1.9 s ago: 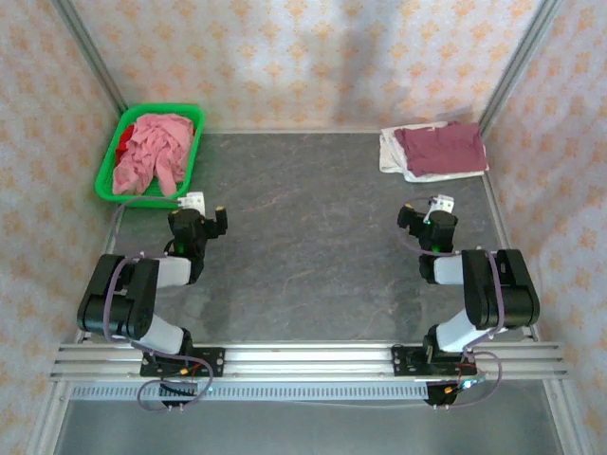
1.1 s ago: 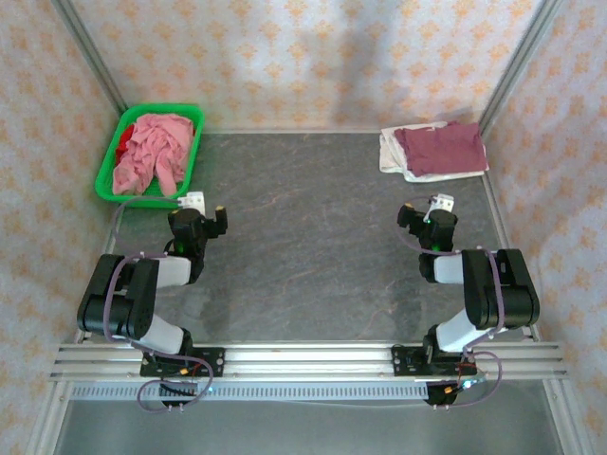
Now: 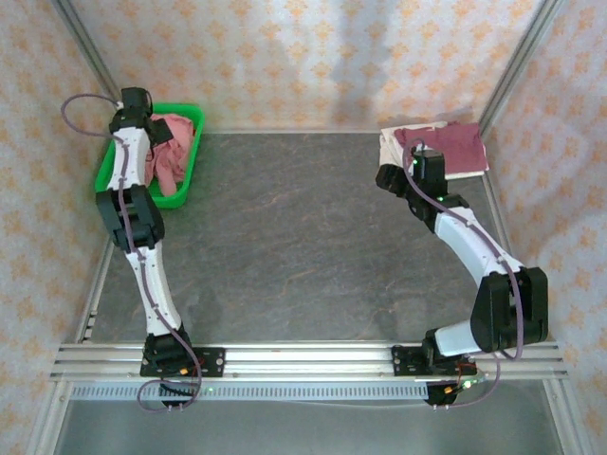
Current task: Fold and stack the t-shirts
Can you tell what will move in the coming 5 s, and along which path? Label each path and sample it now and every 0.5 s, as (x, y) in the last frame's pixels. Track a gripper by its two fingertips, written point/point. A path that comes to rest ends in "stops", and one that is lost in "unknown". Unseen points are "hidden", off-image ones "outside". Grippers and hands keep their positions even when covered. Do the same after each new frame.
pink t-shirt: (155, 152) (156, 152) (156, 152) (156, 152) (156, 153) (157, 152) (153, 120) (198, 142) (269, 222) (277, 245) (277, 245)
robot's left gripper: (133, 147)/(160, 135) (163, 150)/(163, 149) (126, 76)/(126, 76) (134, 108)/(156, 96) (155, 152)/(175, 144) (166, 149)/(166, 149) (127, 69)/(127, 69) (167, 32)/(167, 32) (251, 109)/(277, 101) (223, 210)/(248, 208) (264, 267)/(287, 276)
robot's right gripper: (384, 173)/(407, 181) (388, 171)/(412, 179) (386, 168)/(409, 178) (377, 167)/(399, 177) (366, 170)/(394, 177) (365, 169)/(394, 176) (365, 166)/(393, 174) (369, 161)/(397, 169) (377, 162)/(405, 173) (307, 207)/(331, 196) (297, 228)/(312, 214)

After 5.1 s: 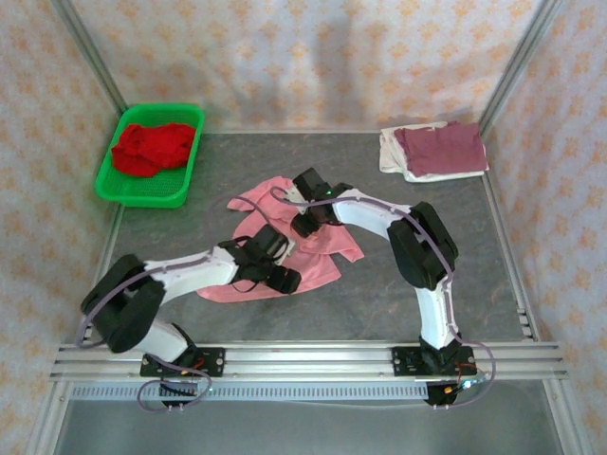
pink t-shirt: (277, 245) (289, 237) (301, 230) (298, 219) (296, 207) (304, 191) (290, 169) (287, 165) stops
robot's left gripper: (273, 272)/(294, 282) (290, 273)/(291, 274) (240, 222)/(240, 222) (195, 185)/(195, 185) (152, 150)/(152, 150) (196, 182)/(215, 174) (197, 218)/(215, 211) (211, 198)/(227, 193) (217, 198)/(221, 197) (215, 199)/(225, 197) (226, 202)/(234, 201)
robot's right gripper: (300, 227)/(311, 217) (315, 204)/(315, 204) (362, 182)/(362, 182) (407, 161)/(407, 161) (476, 137)/(476, 137) (396, 145)/(417, 151) (354, 200)/(373, 204) (326, 198)/(344, 202) (319, 200)/(336, 205) (315, 206)/(332, 211) (315, 206)/(331, 211)

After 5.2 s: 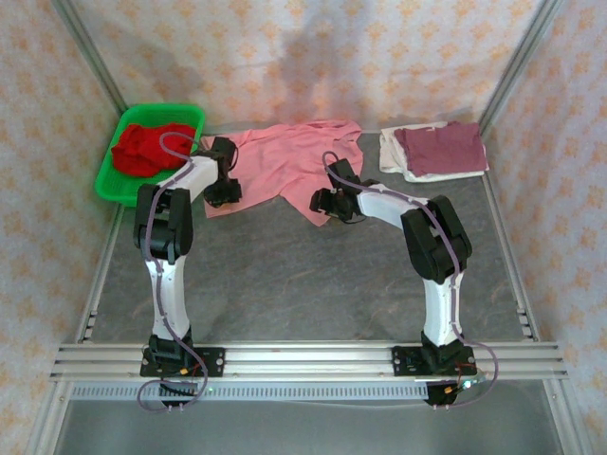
pink t-shirt: (287, 165) (287, 165) (287, 165) (287, 165) (286, 165) (286, 165) (288, 170) (299, 194) (317, 235) (346, 254) (377, 267)
robot's left gripper: (223, 203)/(231, 202) (221, 204)/(229, 203) (224, 202)/(224, 202) (200, 193)/(200, 193) (194, 202)/(194, 202) (193, 203)/(193, 203) (194, 203)/(194, 203) (188, 212)/(188, 212) (151, 195)/(151, 195) (164, 192)/(172, 190) (295, 246)/(314, 253)
robot's right gripper: (315, 206)/(331, 211) (315, 206)/(331, 211) (316, 207)/(332, 212) (318, 211)/(334, 216) (311, 206)/(326, 211) (311, 210)/(327, 213) (325, 216)/(325, 216) (351, 229)/(351, 229) (396, 195)/(396, 195) (422, 176)/(422, 176) (430, 181)/(431, 181)

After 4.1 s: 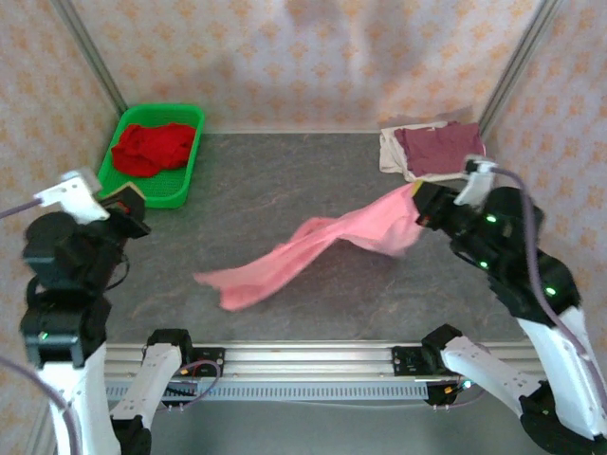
pink t-shirt: (321, 244) (352, 257) (384, 270) (415, 282) (415, 283) (407, 278) (368, 255) (353, 257) (338, 260) stops
robot's left gripper: (133, 185)/(133, 185) (192, 218)/(205, 214) (324, 252)/(343, 262) (350, 304)/(367, 318) (364, 314)/(377, 326) (365, 319)/(365, 319) (301, 238)/(301, 238) (222, 245)/(235, 246) (226, 266)/(243, 265) (222, 285)/(234, 282) (218, 281)/(234, 275)
robot's right gripper: (415, 182)/(415, 182) (409, 185)/(409, 185) (437, 184)/(437, 184) (435, 197)/(435, 197) (435, 203)/(435, 203) (435, 206)/(435, 206) (453, 190)/(453, 190) (450, 207)/(450, 207) (427, 216)/(427, 217) (424, 212)/(424, 212) (424, 212)/(424, 212)

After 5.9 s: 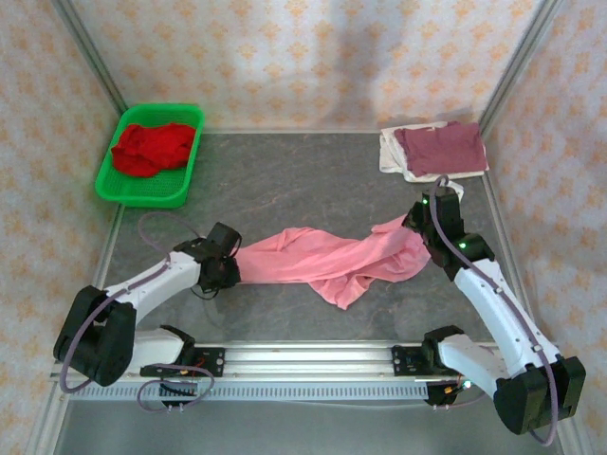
pink t-shirt: (336, 260) (335, 247) (334, 233) (335, 214) (315, 222) (300, 236) (299, 236) (299, 236) (304, 223) (309, 211) (311, 205)
robot's left gripper: (226, 281)/(228, 280) (211, 238)/(211, 238) (178, 201)/(178, 201) (174, 181)/(174, 181) (190, 179)/(211, 171) (198, 229)/(216, 223) (196, 232)/(207, 227) (201, 235)/(201, 235) (196, 237)/(205, 231) (206, 249)/(219, 242) (212, 242)/(212, 242)
robot's right gripper: (422, 209)/(422, 209) (440, 190)/(440, 190) (468, 168)/(468, 168) (466, 112)/(466, 112) (380, 85)/(399, 91) (378, 180)/(389, 184) (358, 206)/(369, 209) (346, 201)/(355, 204) (359, 156)/(369, 162) (337, 216)/(356, 216) (334, 276)/(354, 270)

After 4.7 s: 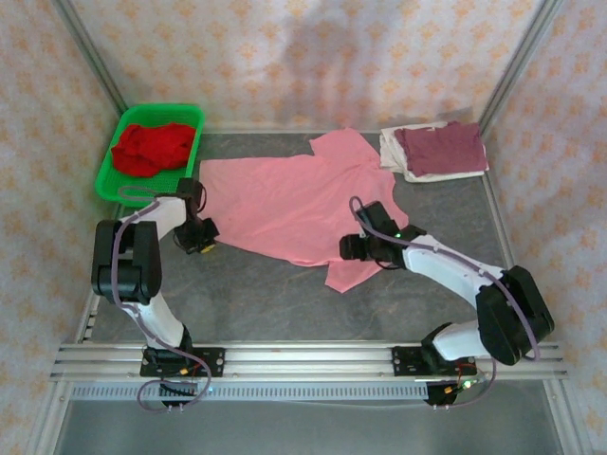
pink t-shirt: (311, 206) (310, 205) (309, 204) (306, 186) (303, 184) (302, 185) (301, 184) (316, 198) (335, 215) (347, 220) (354, 200)
robot's left gripper: (209, 247)/(211, 246) (212, 234)/(213, 234) (204, 235)/(204, 235) (206, 225)/(213, 222) (239, 211)/(254, 210) (266, 216)/(288, 225) (267, 225)/(268, 226) (238, 205)/(238, 205) (234, 189)/(234, 189) (243, 157)/(250, 157) (238, 173)/(260, 176)
robot's right gripper: (345, 248)/(364, 247) (333, 282)/(353, 275) (334, 279)/(334, 278) (358, 165)/(358, 165) (363, 166)/(363, 166) (363, 167)/(363, 167) (373, 161)/(373, 162) (398, 173)/(398, 173) (474, 157)/(474, 157) (416, 97)/(417, 97) (374, 127)/(395, 132)

